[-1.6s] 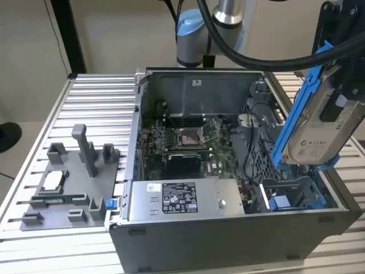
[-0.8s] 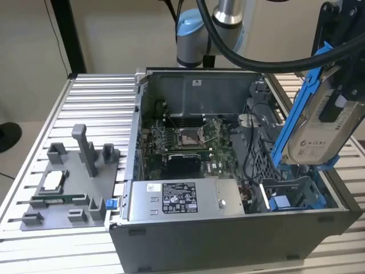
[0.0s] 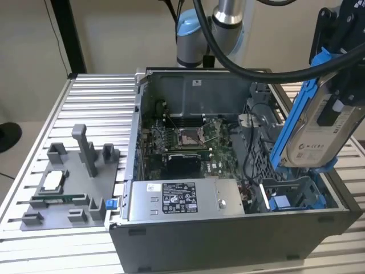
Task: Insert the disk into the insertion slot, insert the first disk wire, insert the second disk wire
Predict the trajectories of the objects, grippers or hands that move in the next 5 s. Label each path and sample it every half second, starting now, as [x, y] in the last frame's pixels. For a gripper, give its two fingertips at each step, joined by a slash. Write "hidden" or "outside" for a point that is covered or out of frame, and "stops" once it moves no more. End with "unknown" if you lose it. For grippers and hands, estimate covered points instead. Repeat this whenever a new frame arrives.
hard disk in blue caddy: [325, 120] [323, 122] [322, 125] [321, 126] [321, 127] [320, 129] [319, 131] [318, 133] [318, 134] stops
black two-finger gripper: [325, 124]/[319, 116] [324, 127]/[319, 119] [323, 129]/[318, 121] [322, 131]/[317, 123] [322, 132]/[317, 124] [321, 134]/[315, 126] [320, 135]/[315, 127] [319, 137]/[314, 129] [318, 138]/[313, 130] stops

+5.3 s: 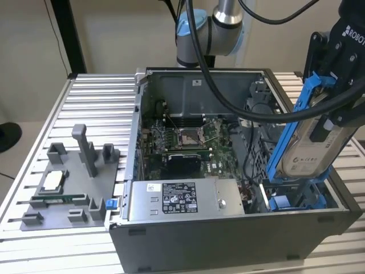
hard disk in blue caddy: [317, 136] [317, 136] [316, 137] [316, 140] [317, 142] [317, 144] [316, 146] [315, 148] [313, 151] [312, 154] [310, 156]
black two-finger gripper: [317, 140]/[312, 132] [317, 140]/[312, 132] [317, 141]/[312, 133] [317, 144]/[311, 136] [318, 146]/[312, 138] [318, 148]/[313, 140] [317, 150]/[312, 142] [316, 153]/[311, 145] [314, 155]/[309, 147] [312, 158]/[307, 150] [310, 160]/[306, 152]

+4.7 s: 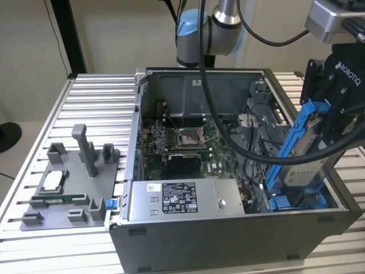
hard disk in blue caddy: [311, 155] [309, 157] [308, 160] [306, 162] [304, 165] [303, 167] [301, 169] [300, 170] [289, 187] [278, 205] [277, 208]
black two-finger gripper: [311, 159]/[307, 151] [309, 161]/[305, 153] [308, 164]/[303, 156] [306, 166]/[301, 158] [304, 169]/[299, 161] [303, 171]/[298, 163] [302, 173]/[297, 165] [301, 174]/[296, 166] [301, 176]/[293, 162] [302, 177]/[290, 156] [303, 176]/[290, 154]

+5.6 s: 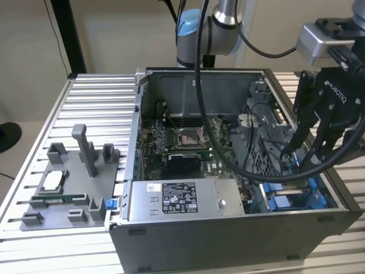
black two-finger gripper: [304, 171]/[291, 149] [301, 167]/[289, 146] [299, 163]/[288, 144] [297, 160]/[288, 145] [296, 157]/[289, 145] [294, 154]/[289, 146] [293, 151]/[289, 147] stops

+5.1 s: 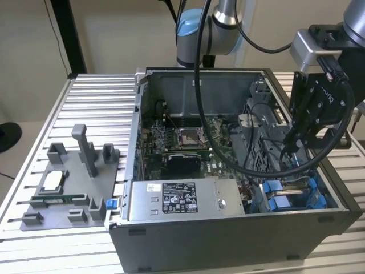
black two-finger gripper: [291, 151]/[289, 147] [293, 156]/[291, 152] [295, 161]/[292, 157] [297, 166]/[294, 162] [299, 171]/[296, 167] [300, 173]/[297, 169] [299, 174]/[297, 170] [299, 175]/[296, 171] stops

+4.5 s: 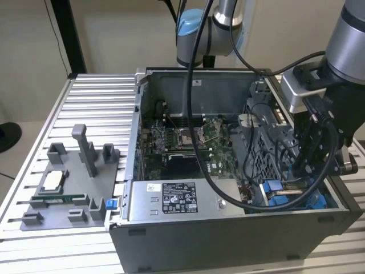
black two-finger gripper: [299, 176]/[296, 172] [299, 177]/[296, 173] [299, 178]/[296, 174] [299, 179]/[296, 175] [299, 180]/[296, 176] [298, 181]/[295, 177] [298, 181]/[295, 177] [298, 182]/[295, 178] stops

